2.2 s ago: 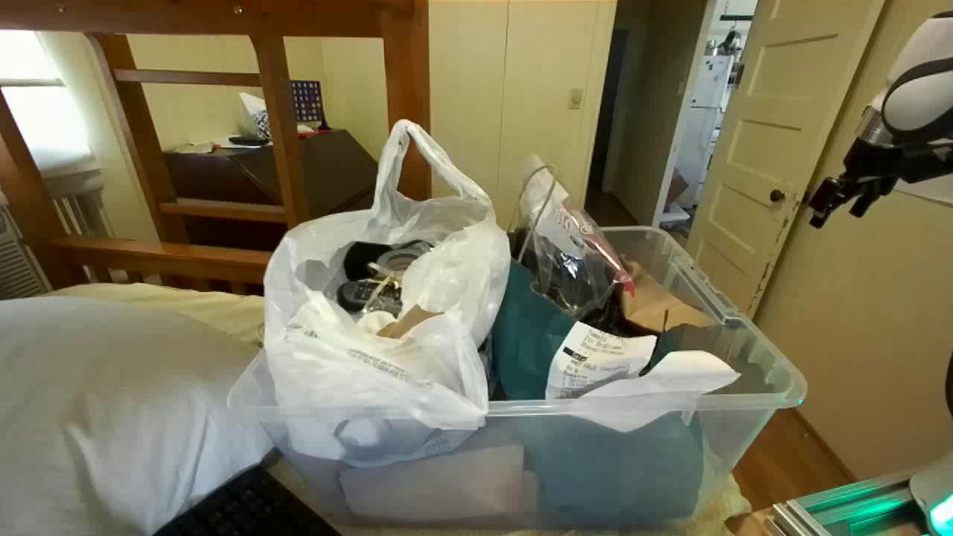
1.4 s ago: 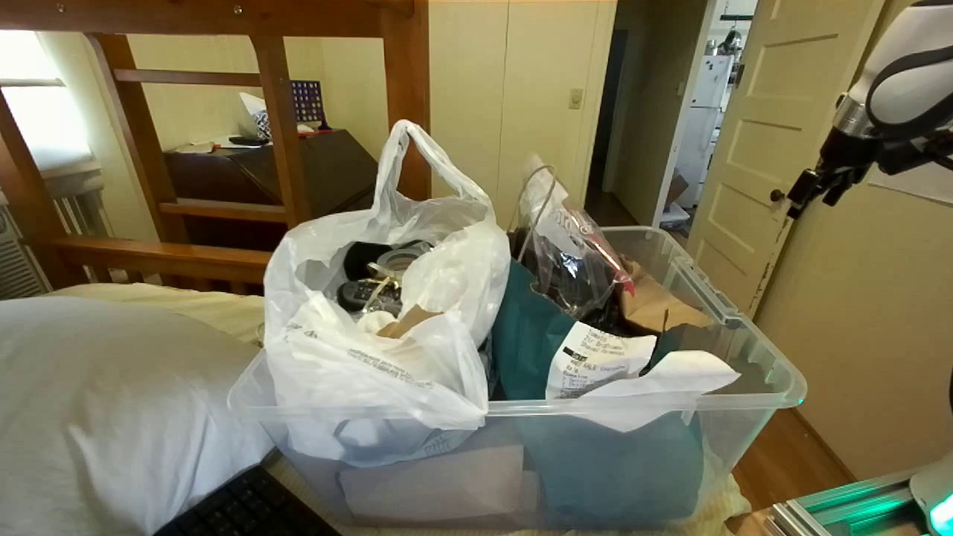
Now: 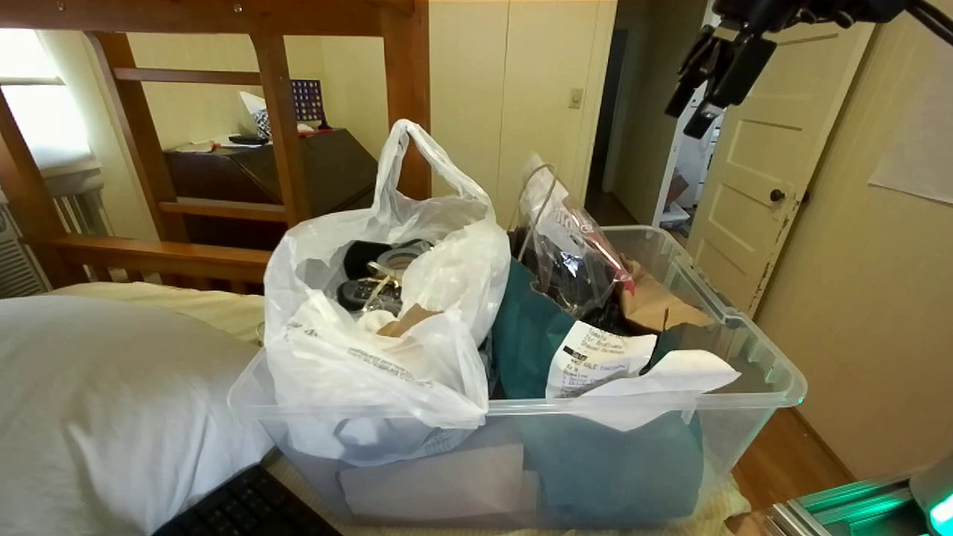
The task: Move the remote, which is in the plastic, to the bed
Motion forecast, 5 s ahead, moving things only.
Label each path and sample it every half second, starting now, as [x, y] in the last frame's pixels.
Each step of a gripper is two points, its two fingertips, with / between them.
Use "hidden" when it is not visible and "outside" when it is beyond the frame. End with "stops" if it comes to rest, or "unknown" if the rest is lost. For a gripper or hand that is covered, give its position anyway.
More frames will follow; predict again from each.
gripper: [673, 115]/[691, 134] [609, 135]/[634, 157] [605, 134]/[631, 155] [540, 130]/[568, 147] [451, 161]/[478, 186] [408, 157]/[436, 183] [403, 203]/[423, 231] [385, 242]/[386, 274] [365, 255]/[357, 290] [361, 268]/[352, 306] [359, 271]/[349, 309]

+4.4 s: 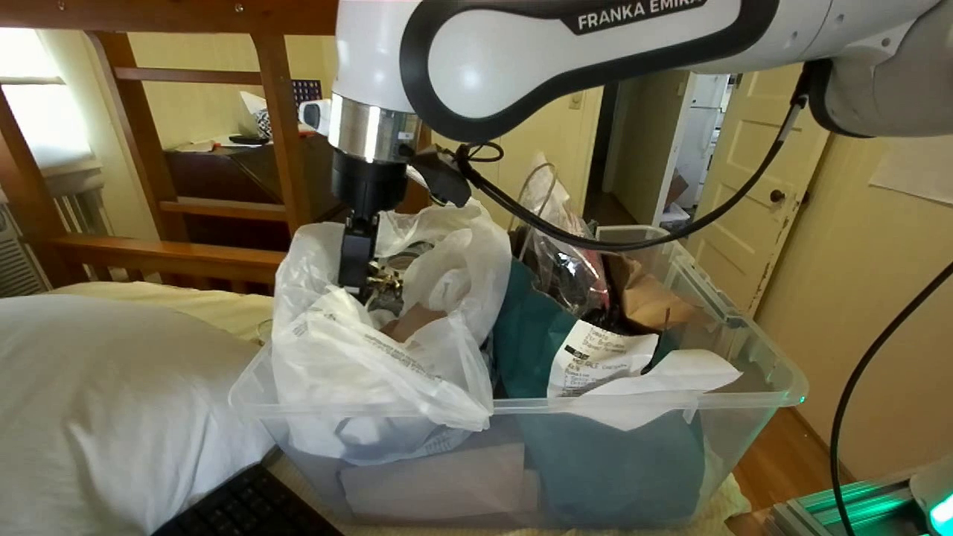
black remote control: [378, 302] [379, 305] [381, 308] [377, 288] [370, 253] [363, 217] [379, 212] [401, 216] [392, 200] [336, 157] [282, 155]
gripper: [360, 268]/[351, 305] [359, 270]/[350, 308] [357, 286]/[350, 316] [350, 283]/[344, 307] [329, 241]/[323, 264] [316, 178]/[310, 200] [285, 188]/[287, 214] [318, 201]/[323, 223] [343, 144]/[360, 167] [268, 68]/[320, 103] [163, 134]/[236, 177]

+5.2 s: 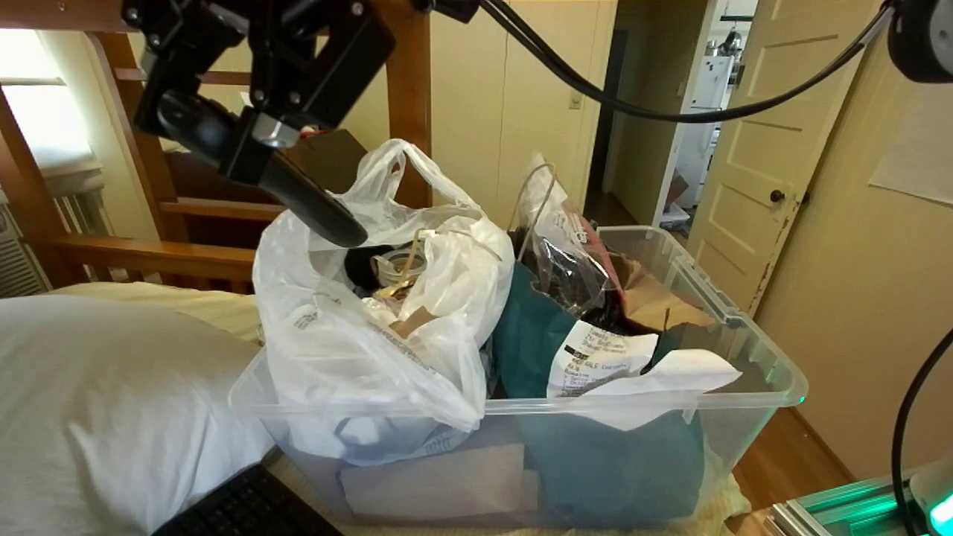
black remote control: [261, 168] [266, 192] [277, 264] [430, 331] [545, 401] [620, 472] [730, 533] hidden hidden hidden hidden
gripper: [164, 134]/[236, 177] [162, 152]/[223, 192] [134, 202]/[147, 243] [348, 318]/[396, 399] [365, 320]/[412, 395] [474, 436]/[521, 532] [608, 507]/outside outside outside outside outside

